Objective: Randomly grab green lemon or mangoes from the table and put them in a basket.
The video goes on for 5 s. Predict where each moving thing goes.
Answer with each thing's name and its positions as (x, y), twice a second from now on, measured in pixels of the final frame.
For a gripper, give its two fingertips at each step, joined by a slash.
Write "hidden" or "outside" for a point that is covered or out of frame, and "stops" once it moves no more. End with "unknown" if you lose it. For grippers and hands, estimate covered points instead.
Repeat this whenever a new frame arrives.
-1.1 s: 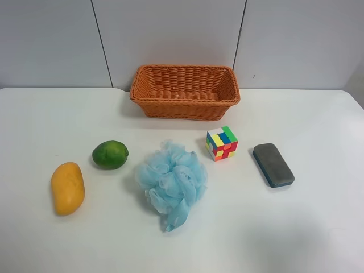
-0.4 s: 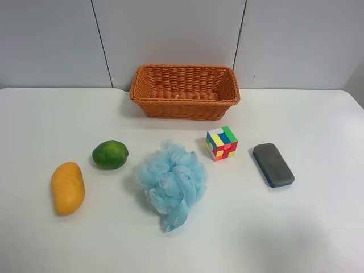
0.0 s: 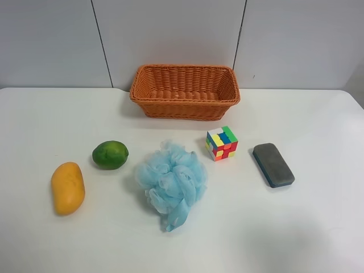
green lemon: (110, 155) (110, 155) (110, 155) (110, 155) (110, 155) (110, 155) (109, 155) (108, 156) (110, 121) (130, 70) (150, 61)
black robot gripper: outside outside (94, 107)/(90, 67) (111, 149)/(125, 117) (108, 166)/(124, 136) (100, 173)/(116, 145) (102, 172)/(115, 145) (104, 171)/(113, 145) (109, 138)/(115, 112) (127, 91)/(136, 69) (146, 83)/(156, 65)

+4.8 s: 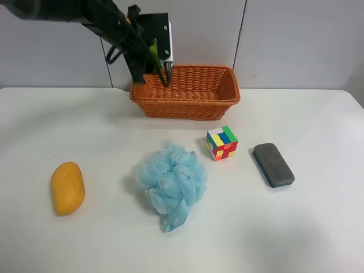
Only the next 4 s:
green lemon: (148, 57) (151, 66) (154, 74) (157, 83) (156, 85) (155, 87) stops
black robot gripper: (142, 80)/(155, 63) (149, 86)/(158, 68) (156, 92)/(160, 73) (164, 98)/(162, 78) outside outside outside outside outside

